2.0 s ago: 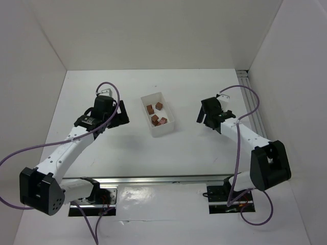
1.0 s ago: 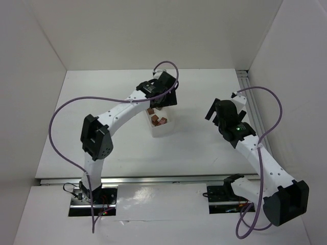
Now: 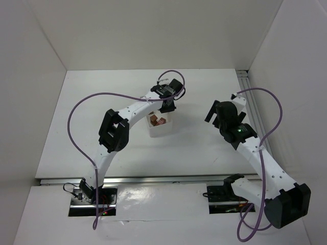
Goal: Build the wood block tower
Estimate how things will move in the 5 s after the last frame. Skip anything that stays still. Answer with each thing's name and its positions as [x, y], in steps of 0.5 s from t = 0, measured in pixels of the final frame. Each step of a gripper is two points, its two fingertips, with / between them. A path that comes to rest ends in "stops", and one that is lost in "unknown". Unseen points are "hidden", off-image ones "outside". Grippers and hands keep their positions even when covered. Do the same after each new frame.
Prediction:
white plastic bin: [157, 114] [161, 112] [176, 110] [180, 110] [181, 116] [181, 117] [184, 115] [195, 113] [196, 112] [199, 102] [151, 79]
brown rectangular wood block: [154, 120] [156, 117] [168, 113] hidden hidden hidden hidden hidden hidden [176, 100] [176, 100]
brown arch wood block: [151, 109] [152, 108] hidden hidden hidden hidden hidden hidden hidden [169, 97] [169, 97]
brown roof-shaped wood block: [161, 121] [160, 121] hidden hidden hidden hidden hidden hidden hidden hidden [184, 106]
left gripper: [169, 108]/[165, 109] [171, 110]/[169, 110] [182, 108]/[180, 109] [180, 104]/[179, 106] [178, 108]/[177, 110] [179, 108]/[178, 110] [181, 105]/[180, 107] [192, 104]/[191, 106] [193, 104]/[192, 106] [194, 98]/[193, 99] [155, 77]/[154, 79]
right gripper: [206, 121]/[223, 129] [207, 122]/[223, 129] [208, 121]/[225, 128] [210, 119]/[226, 126] [209, 119]/[226, 127] [209, 120]/[226, 127] [209, 120]/[225, 127] [209, 121]/[225, 128] [211, 118]/[227, 126] [218, 110]/[235, 118] [215, 110]/[231, 117]

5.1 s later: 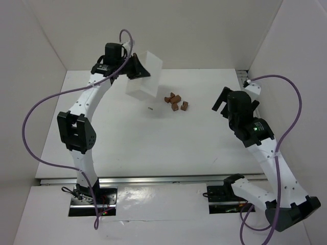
white plastic bin: [145, 76] [87, 87] [83, 94] stops
brown rectangular wood block: [176, 100] [176, 100] [176, 100] [176, 100] [176, 100] [176, 100] [176, 100] [180, 99] [186, 99] [191, 99] hidden
left gripper: [150, 75]/[149, 76] [101, 86]/[99, 86] [97, 87]/[94, 87] [111, 61]/[98, 63] [137, 96]/[122, 97] [135, 98]/[121, 100] [134, 99]/[120, 100] [134, 99]/[120, 101] [134, 99]/[120, 101] [134, 100]/[120, 102] [131, 99]/[117, 101]
right gripper: [214, 110]/[230, 117] [206, 113]/[222, 118] [199, 115]/[215, 119] [186, 105]/[202, 107] [173, 100]/[189, 101] [170, 101]/[184, 97] [171, 104]/[183, 99] [173, 103]/[186, 99] [176, 100]/[190, 97] [174, 98]/[189, 96] [168, 102]/[181, 97]

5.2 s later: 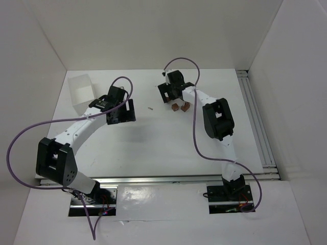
brown rectangular wood block: hidden [192, 100] [195, 99] [197, 98] [198, 97] [170, 116] [168, 124] stops
left gripper: [131, 99]/[117, 101] [131, 100]/[117, 102] [131, 100]/[117, 102] [131, 99]/[117, 101] [131, 99]/[117, 101] [131, 97]/[117, 99] [129, 96]/[115, 99] [129, 96]/[115, 98] [127, 95]/[113, 97] stops
right gripper: [166, 103]/[179, 97] [175, 102]/[190, 99] [183, 100]/[197, 98] [189, 98]/[203, 97] [191, 96]/[204, 96] [163, 115]/[177, 115] [160, 123]/[176, 124] [160, 116]/[179, 117] [168, 94]/[186, 95] [179, 98]/[196, 98] [179, 101]/[193, 100]

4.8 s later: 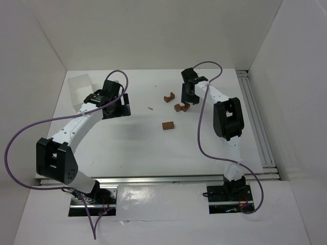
brown arch wood block: [169, 97] [169, 97] [169, 97] [169, 97] [169, 97] [170, 97] [184, 101] [196, 138] [196, 142] stops
right gripper: [183, 103]/[197, 104] [170, 96]/[186, 95] [170, 97]/[185, 95] [167, 102]/[180, 97] [166, 104]/[178, 99] [166, 101]/[177, 97] [178, 102]/[190, 99] [189, 138]/[204, 137] [189, 143]/[203, 142] [185, 138]/[203, 138] [185, 137]/[205, 138]

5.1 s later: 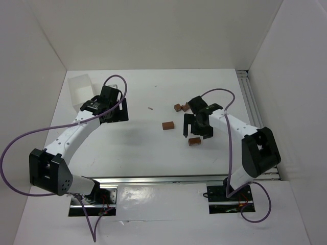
brown arch wood block: [195, 141] [194, 141] [191, 138] [182, 121] [167, 119] [167, 120] [168, 121] stops
right gripper: [185, 137]/[205, 138] [183, 141]/[203, 141] [185, 138]/[198, 137] [175, 122]/[189, 121] [160, 120]/[174, 118] [160, 121]/[174, 119] [160, 122]/[175, 120] stops

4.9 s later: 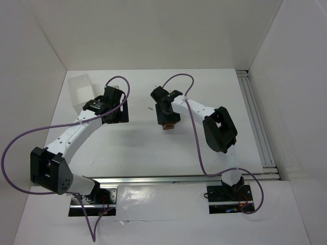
right gripper: [160, 124]/[176, 122] [158, 125]/[178, 121] [155, 119]/[176, 115] [161, 129]/[181, 125] [160, 126]/[179, 122] [156, 113]/[175, 109] [183, 116]/[198, 115] [183, 112]/[197, 110] [181, 110]/[195, 108] [180, 109]/[193, 108] [180, 110]/[190, 110]

